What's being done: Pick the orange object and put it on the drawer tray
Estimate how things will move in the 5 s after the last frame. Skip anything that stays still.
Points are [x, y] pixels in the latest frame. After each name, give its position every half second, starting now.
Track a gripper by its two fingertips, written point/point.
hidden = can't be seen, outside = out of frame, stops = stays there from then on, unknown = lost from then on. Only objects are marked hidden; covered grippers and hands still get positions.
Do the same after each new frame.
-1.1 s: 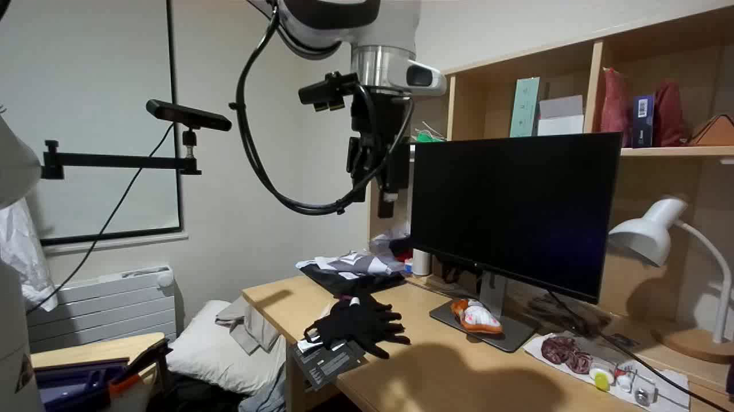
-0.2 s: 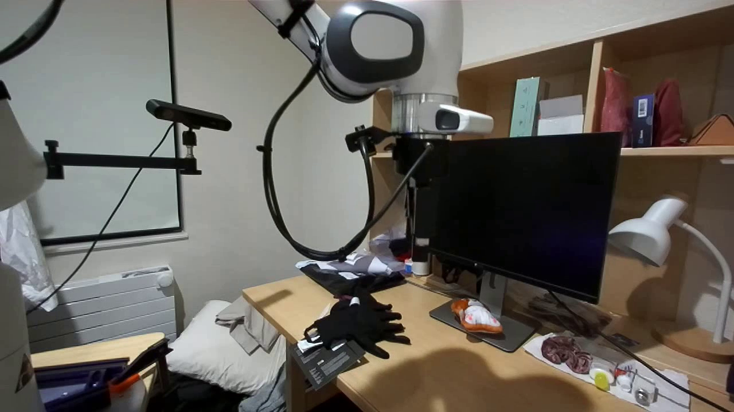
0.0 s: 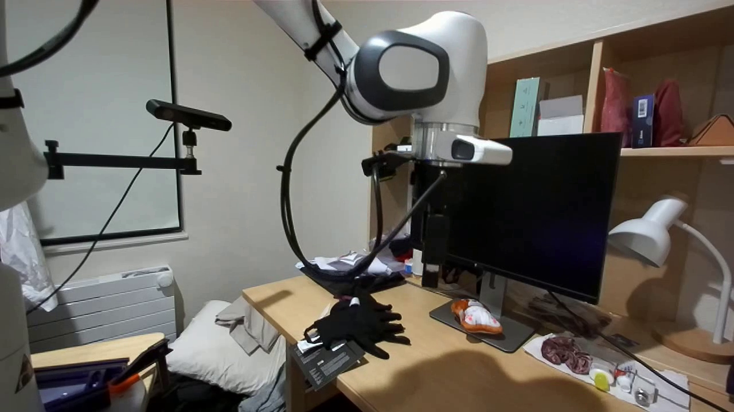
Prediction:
gripper: [429, 285]/[428, 264] [477, 349]/[485, 322] outside/[534, 385] outside/[535, 385] outside outside outside outside outside outside outside

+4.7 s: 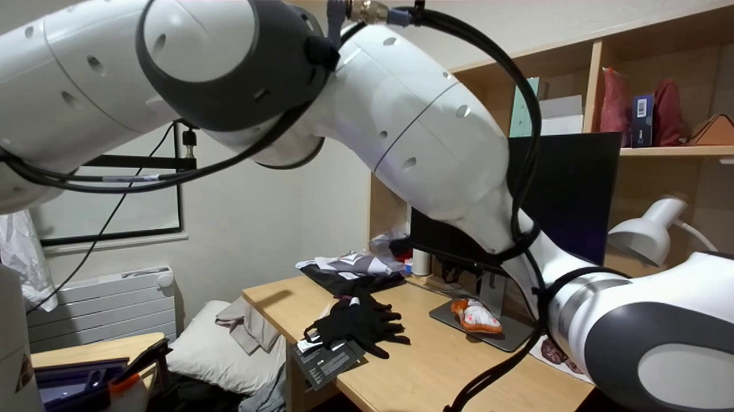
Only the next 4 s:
gripper: outside outside outside outside outside outside outside outside outside/[563, 378]

